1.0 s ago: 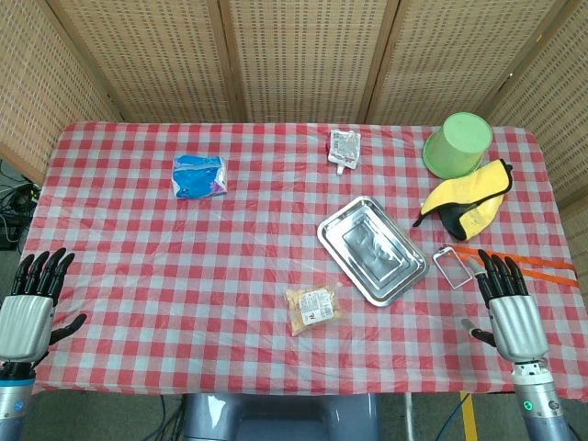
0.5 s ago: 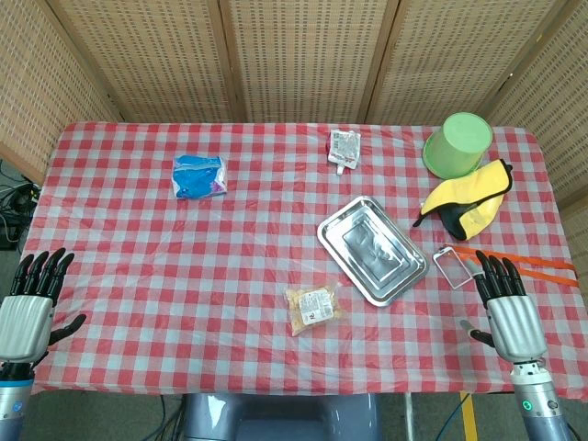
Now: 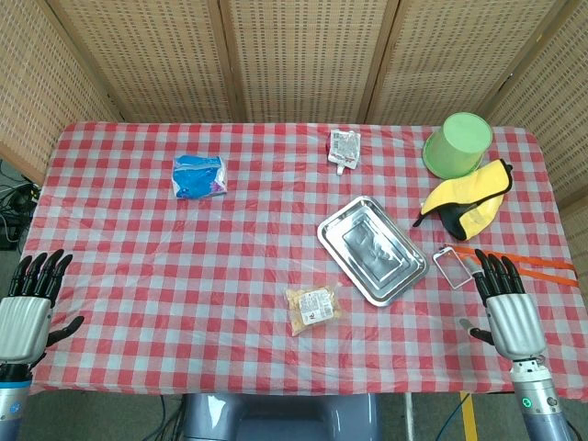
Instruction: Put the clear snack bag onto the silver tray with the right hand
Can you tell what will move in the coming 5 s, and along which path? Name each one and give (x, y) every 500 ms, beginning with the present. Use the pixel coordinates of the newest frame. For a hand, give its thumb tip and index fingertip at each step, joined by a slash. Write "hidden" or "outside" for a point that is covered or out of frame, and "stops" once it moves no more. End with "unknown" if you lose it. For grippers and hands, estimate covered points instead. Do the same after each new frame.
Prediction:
clear snack bag: (314, 308) (314, 308) (314, 308) (314, 308) (314, 308) (316, 310) (321, 314) (330, 287) (360, 250) (369, 253) (371, 255)
left hand: (83, 318)/(72, 255) (80, 316)/(67, 254) (79, 316)/(66, 253) (78, 315)/(64, 252) (76, 314)/(61, 251) (76, 314)/(61, 251) (76, 314)/(62, 251) (78, 313)/(62, 251) stops
right hand: (469, 330)/(476, 250) (425, 320)/(410, 241) (379, 341)/(351, 267) (355, 342)/(324, 271) (341, 340)/(311, 274) (335, 335)/(310, 278) (332, 331)/(314, 292) (343, 306)/(327, 264) (370, 268)/(363, 227) (379, 263)/(375, 209) (396, 270)/(393, 214)

